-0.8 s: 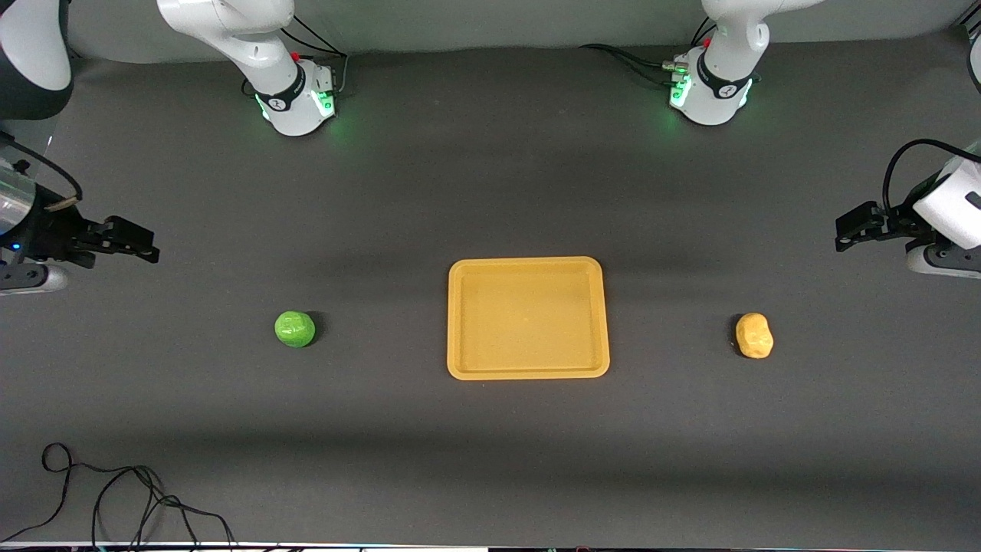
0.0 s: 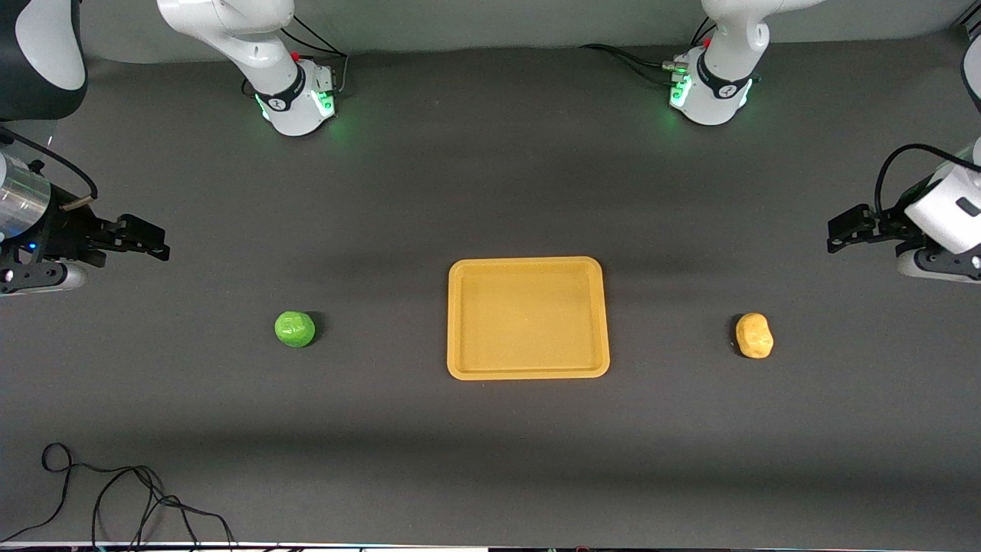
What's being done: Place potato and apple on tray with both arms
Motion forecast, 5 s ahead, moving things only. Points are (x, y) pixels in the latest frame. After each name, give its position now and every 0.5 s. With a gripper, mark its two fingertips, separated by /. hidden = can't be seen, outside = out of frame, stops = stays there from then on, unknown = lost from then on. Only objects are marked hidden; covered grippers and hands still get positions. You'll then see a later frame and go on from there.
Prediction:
green apple: (294, 328) (294, 328) (294, 328) (294, 328) (294, 328) (271, 324) (240, 313) (229, 299) (238, 296) (324, 302) (420, 305)
yellow potato: (754, 334) (754, 334) (754, 334) (754, 335) (754, 337) (711, 326) (640, 308) (580, 298) stops
robot's left gripper: (832, 248)/(895, 254) (793, 303)/(845, 308) (756, 328)/(800, 331) (741, 334)/(783, 337) (743, 337)/(770, 338) (726, 331)/(753, 330) (624, 309)/(651, 306) (570, 297)/(596, 296) (561, 298)/(598, 296) (602, 318)/(646, 312) (758, 300)/(815, 297)
robot's right gripper: (108, 261)/(166, 255) (154, 286)/(208, 278) (237, 316)/(281, 309) (268, 320)/(307, 313) (276, 327)/(311, 321) (271, 329)/(301, 325) (223, 309)/(259, 303) (211, 298)/(249, 291) (220, 297)/(258, 289) (287, 292)/(324, 285) (402, 299)/(437, 300)

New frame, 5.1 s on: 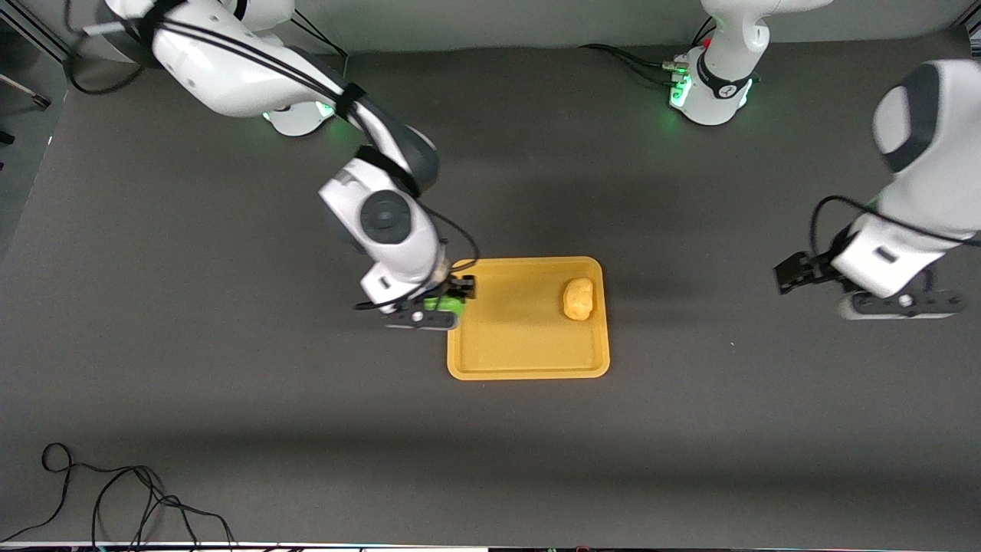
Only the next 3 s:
green apple: (444, 305) (474, 310) (487, 312) stops
robot's left gripper: (784, 288)/(842, 287) (844, 245)/(905, 249) (835, 230)/(898, 234) (826, 233)/(888, 237) stops
robot's right gripper: (426, 297)/(460, 299) (464, 305)/(495, 308) (470, 306)/(501, 308) (473, 307)/(506, 310) (451, 301)/(493, 308) (353, 300)/(404, 302) (185, 267)/(244, 273)

